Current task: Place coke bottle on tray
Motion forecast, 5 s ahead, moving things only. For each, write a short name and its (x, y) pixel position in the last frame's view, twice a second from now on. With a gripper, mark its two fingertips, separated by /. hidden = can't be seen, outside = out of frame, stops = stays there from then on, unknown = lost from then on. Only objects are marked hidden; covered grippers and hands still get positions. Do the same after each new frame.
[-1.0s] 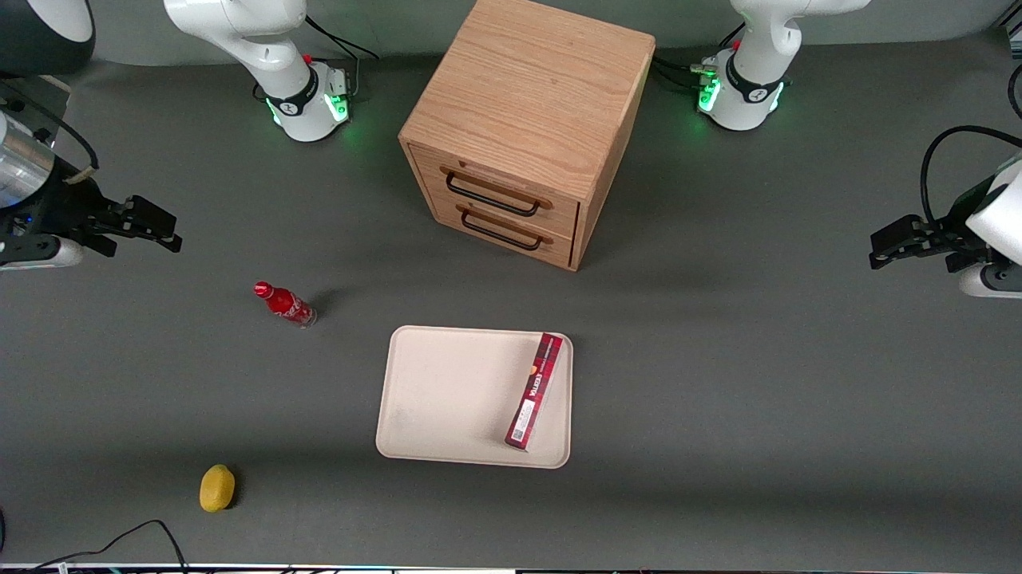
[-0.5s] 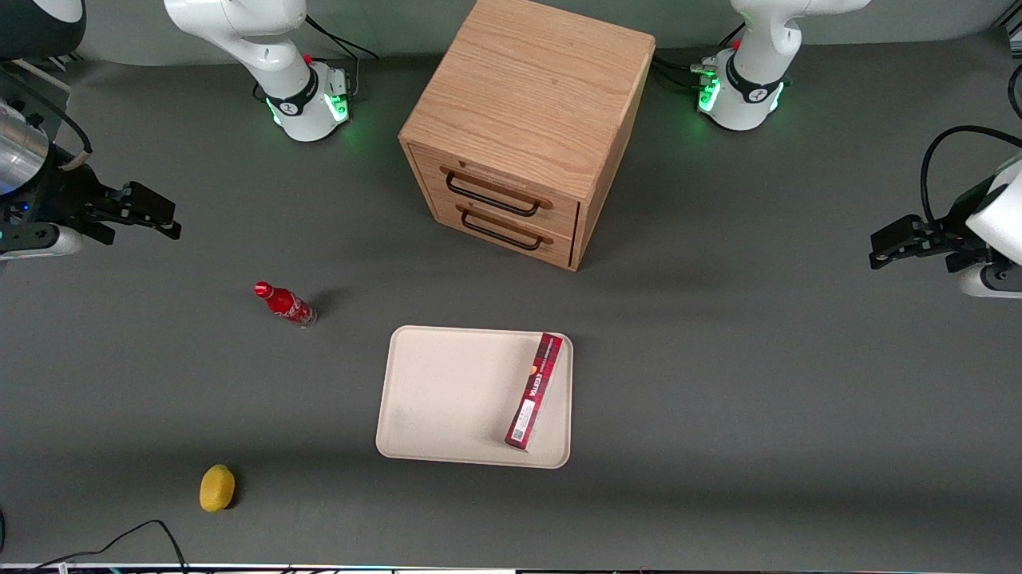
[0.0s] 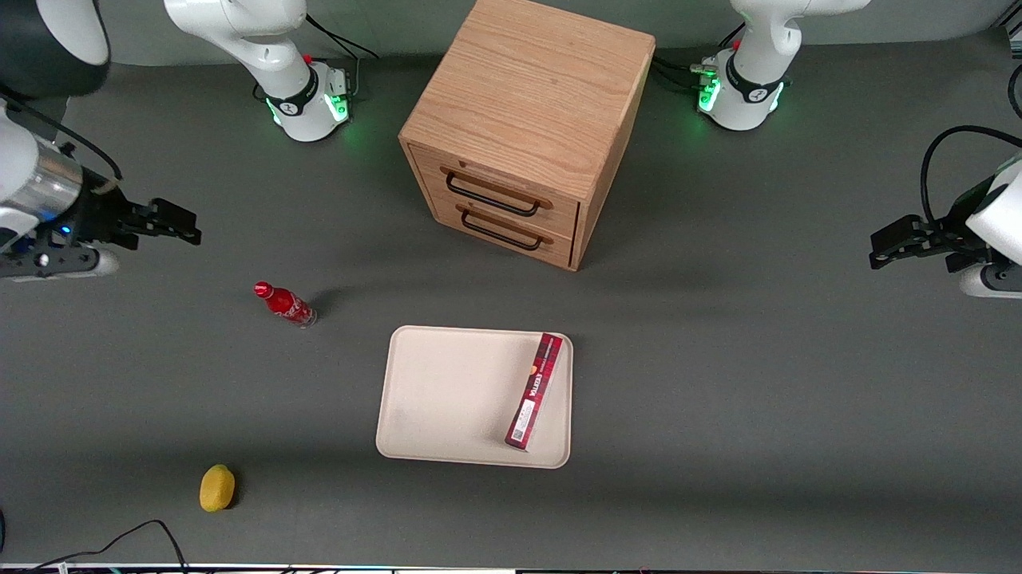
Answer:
red coke bottle: (286, 305) (286, 305) (286, 305) (286, 305) (286, 305) (286, 305) (287, 305) (278, 297) (266, 322) (255, 347) (327, 415)
gripper: (142, 246)/(199, 241) (200, 261)/(251, 256) (211, 275)/(258, 270) (237, 295)/(280, 289) (251, 300)/(279, 296) (257, 299)/(281, 295) (263, 298)/(277, 295) (246, 290)/(261, 288) (167, 268)/(187, 265) (202, 339)/(222, 336) (297, 415)/(316, 412)

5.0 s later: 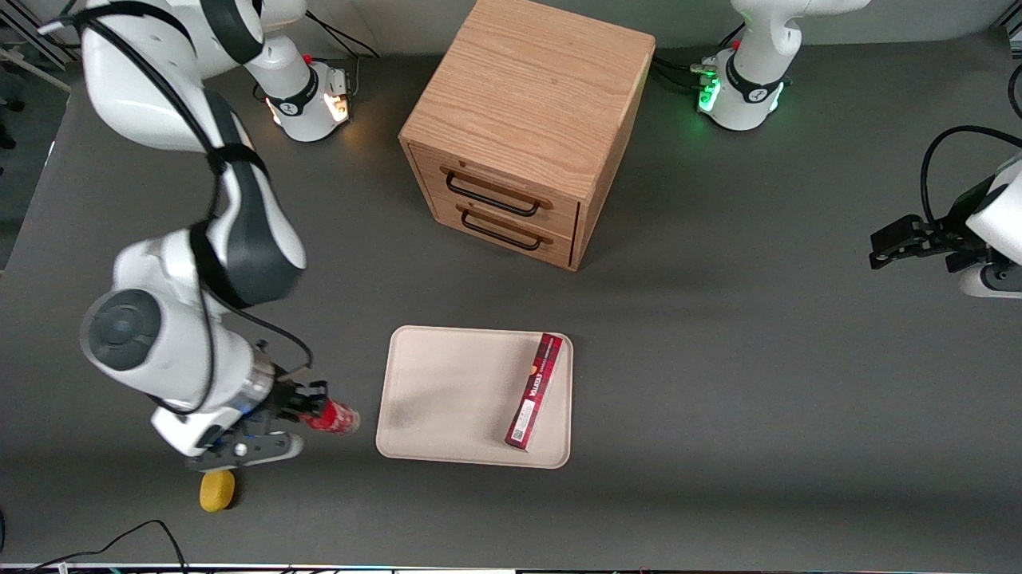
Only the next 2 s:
red coke bottle: (329, 416) (377, 428) (392, 424) stops
gripper: (299, 416)/(318, 413) (354, 431)/(372, 428) (372, 425)/(389, 423) (363, 425)/(399, 421) (273, 371)/(331, 368)

